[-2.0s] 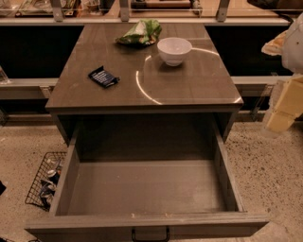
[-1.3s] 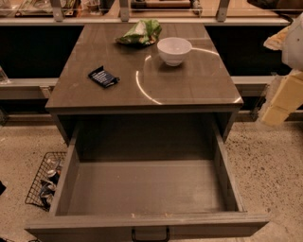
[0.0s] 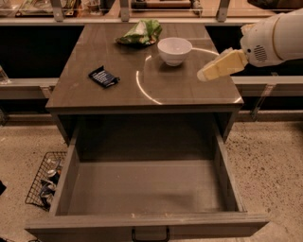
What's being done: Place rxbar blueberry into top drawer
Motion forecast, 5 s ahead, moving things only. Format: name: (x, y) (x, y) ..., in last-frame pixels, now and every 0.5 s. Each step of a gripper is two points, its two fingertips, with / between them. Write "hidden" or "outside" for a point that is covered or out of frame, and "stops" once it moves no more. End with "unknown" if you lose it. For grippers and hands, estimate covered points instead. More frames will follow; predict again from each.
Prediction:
robot gripper: (200, 77)/(242, 29) (189, 77)/(229, 32) (156, 76)/(190, 38) (128, 76)/(159, 42) (111, 78)/(145, 44) (103, 85)/(138, 53) (96, 90)/(132, 62) (94, 88)/(126, 62) (91, 86)/(121, 62) (97, 78)/(112, 66) (98, 76)/(108, 67)

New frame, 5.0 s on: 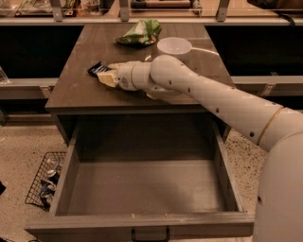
dark blue rxbar blueberry: (102, 72) (102, 68) (101, 64) (101, 60) (101, 73) (103, 99) (113, 130) (117, 137) (125, 160) (131, 175) (130, 175)
robot gripper: (98, 76)/(108, 67) (98, 71)/(109, 62) (98, 66)/(109, 57) (98, 62)/(108, 52) (99, 77)/(107, 64) (102, 104)/(110, 89) (112, 135)/(119, 120) (116, 142)/(122, 127) (125, 165)/(130, 150) (130, 180)/(135, 166) (129, 180)/(134, 165)

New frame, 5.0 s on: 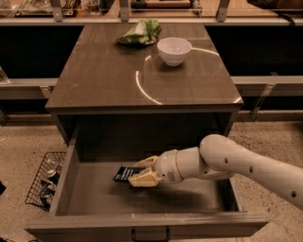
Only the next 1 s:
dark blue rxbar blueberry: (130, 175) (131, 178) (138, 189)
robot gripper: (129, 180)/(134, 165) (128, 184)/(136, 163) (128, 199)/(145, 154)

